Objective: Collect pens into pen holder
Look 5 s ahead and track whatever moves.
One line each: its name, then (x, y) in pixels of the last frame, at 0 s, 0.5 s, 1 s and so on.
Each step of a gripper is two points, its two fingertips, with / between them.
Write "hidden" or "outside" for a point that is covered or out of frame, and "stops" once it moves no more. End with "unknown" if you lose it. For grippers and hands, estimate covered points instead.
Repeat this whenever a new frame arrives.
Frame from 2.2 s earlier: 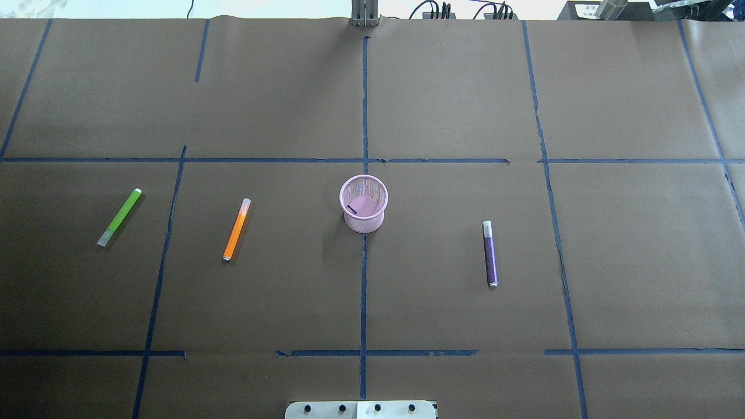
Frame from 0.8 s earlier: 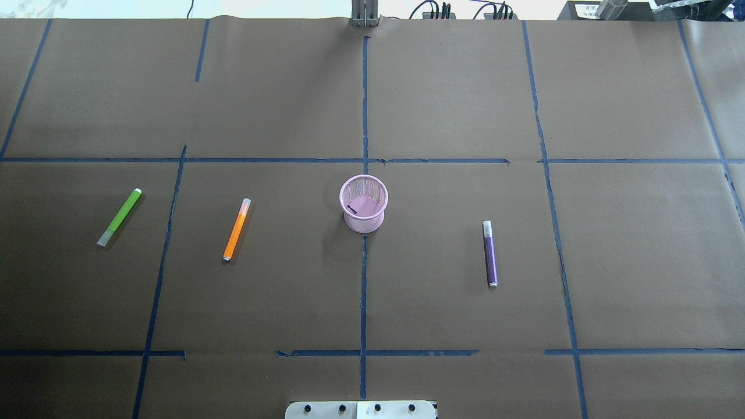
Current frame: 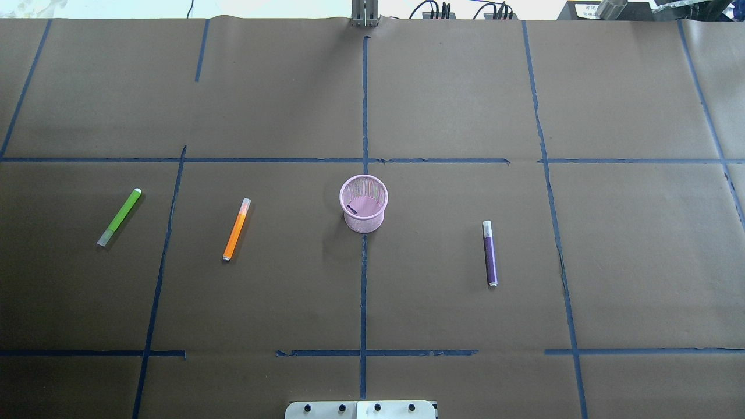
robot's left gripper: outside outside (44, 156)/(80, 170) (87, 181)/(126, 191) (98, 189)/(136, 200) (103, 195)/(142, 204) (111, 199)/(148, 209) (118, 199)/(150, 208) (121, 200)/(146, 207) (132, 202)/(139, 204) (136, 193)/(143, 195)

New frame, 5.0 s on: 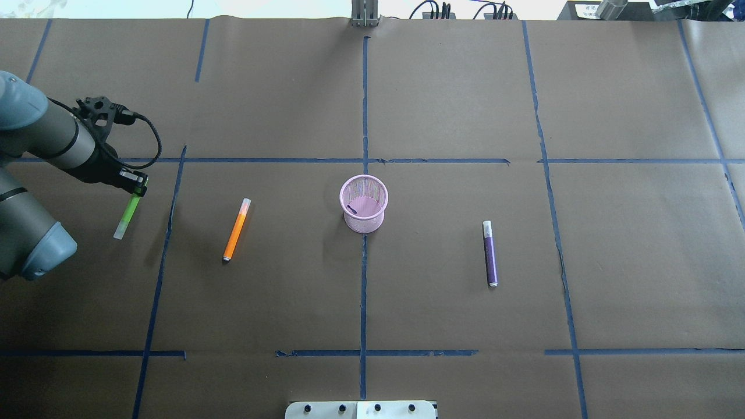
green pen: (130, 208) (183, 184) (235, 159) (288, 134) (354, 154) (361, 146) (362, 158) (363, 168) (366, 182) (370, 201) (370, 201)
robot's left gripper: (137, 190)/(144, 192) (188, 145)/(195, 147) (253, 108)/(261, 110) (313, 120)/(320, 123) (353, 134)/(359, 137) (357, 126)/(364, 129) (358, 139)/(365, 141) (363, 153)/(369, 156) (357, 154)/(373, 162) (345, 141)/(379, 157) (328, 100)/(365, 116)

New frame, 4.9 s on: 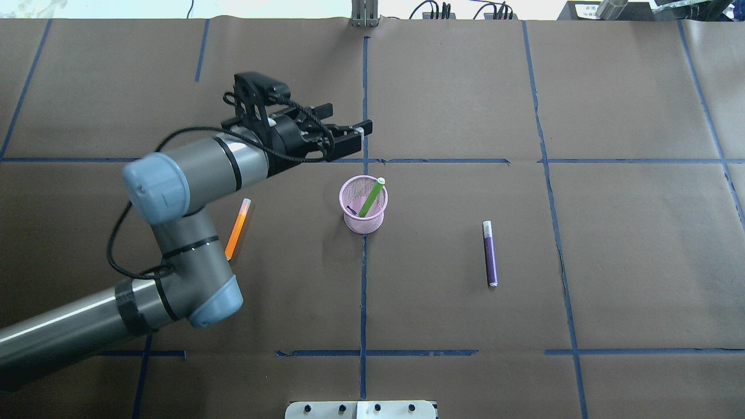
robot's left gripper: (334, 110)/(370, 126) (301, 96)/(341, 111) (265, 132)/(305, 145) (236, 146)/(277, 157) (231, 148)/(271, 159) stops

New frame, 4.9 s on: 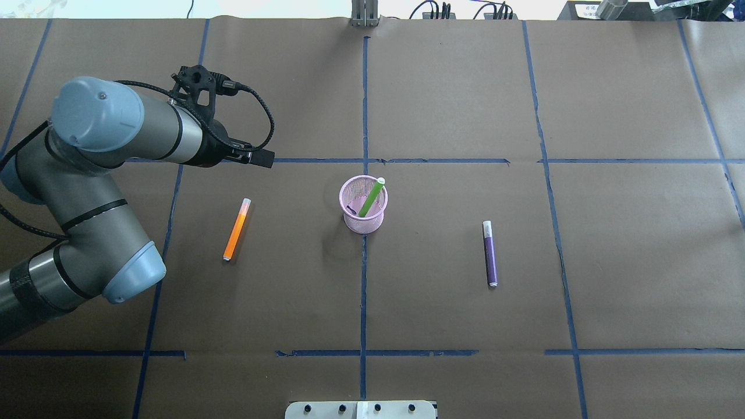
yellow pen: hidden hidden hidden hidden (668, 61) (561, 71) (470, 97) (406, 127) (377, 141) (360, 169) (359, 180)
robot's left gripper: (230, 149)/(270, 160) (231, 149)/(270, 160) (224, 155)/(264, 165) (214, 166)/(254, 177) (212, 174)/(252, 183) (212, 188)/(250, 198) (212, 196)/(251, 205) stops
robot's right gripper: outside outside outside (739, 104)/outside (668, 36)/(675, 34) (557, 29)/(565, 28) (461, 66)/(469, 65) (401, 97)/(409, 95) (364, 120)/(372, 117) (355, 146)/(363, 144) (352, 157)/(362, 153)

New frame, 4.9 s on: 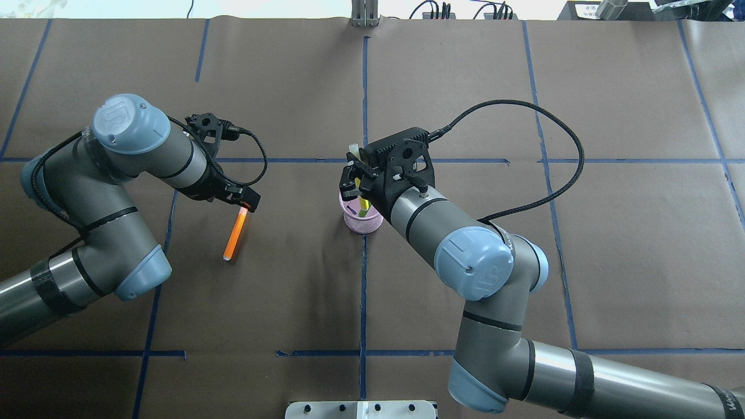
orange pen: (237, 229) (237, 229) (237, 229) (237, 229) (237, 229) (237, 229) (238, 229) (239, 226) (243, 202) (257, 171) (287, 154)
yellow pen: (359, 177) (360, 188) (361, 196) stops
robot's left gripper: (215, 198)/(253, 207) (215, 198)/(253, 208) (222, 198)/(260, 207) (226, 202)/(263, 211) (227, 205)/(260, 212) (234, 209)/(255, 214) (237, 212)/(254, 216) (243, 212)/(250, 214) (245, 183)/(252, 185) (264, 148)/(271, 150) (287, 121)/(294, 123)
robot's right gripper: (353, 156)/(361, 153) (343, 164)/(375, 150) (334, 161)/(379, 142) (373, 149)/(418, 133) (431, 132)/(479, 121) (445, 121)/(494, 112) (446, 119)/(495, 110) (447, 117)/(496, 109) (467, 127)/(517, 120) (492, 155)/(540, 154) (518, 177)/(564, 176)

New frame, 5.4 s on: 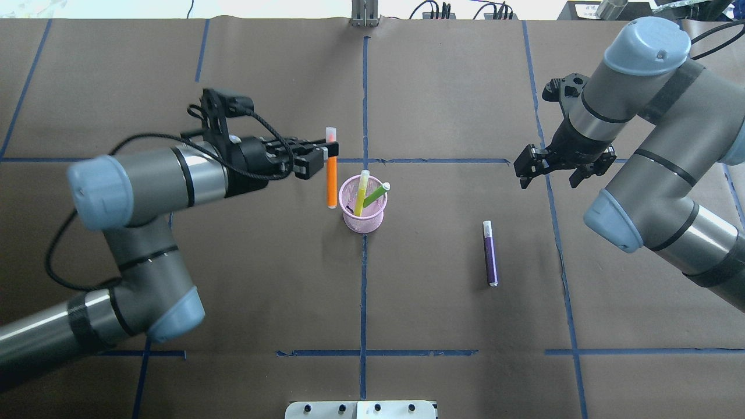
orange pen: (332, 168) (356, 176) (358, 162) (357, 160) (361, 171) (363, 179) (363, 192) (363, 199) stops
robot's left gripper: (331, 144)/(337, 147) (360, 163)/(365, 166) (355, 140)/(361, 142) (353, 131)/(358, 134) (358, 150)/(363, 153) (357, 157)/(372, 163) (346, 144)/(377, 157) (338, 125)/(376, 135) (296, 132)/(337, 142) (253, 133)/(293, 142) (246, 129)/(285, 138)
robot's right gripper: (525, 185)/(571, 184) (517, 182)/(563, 181) (515, 179)/(561, 177) (514, 180)/(560, 176) (514, 179)/(560, 176) (513, 179)/(559, 176) (512, 180)/(558, 177) (495, 193)/(540, 190) (472, 210)/(515, 212) (470, 223)/(512, 226) (475, 230)/(517, 233)

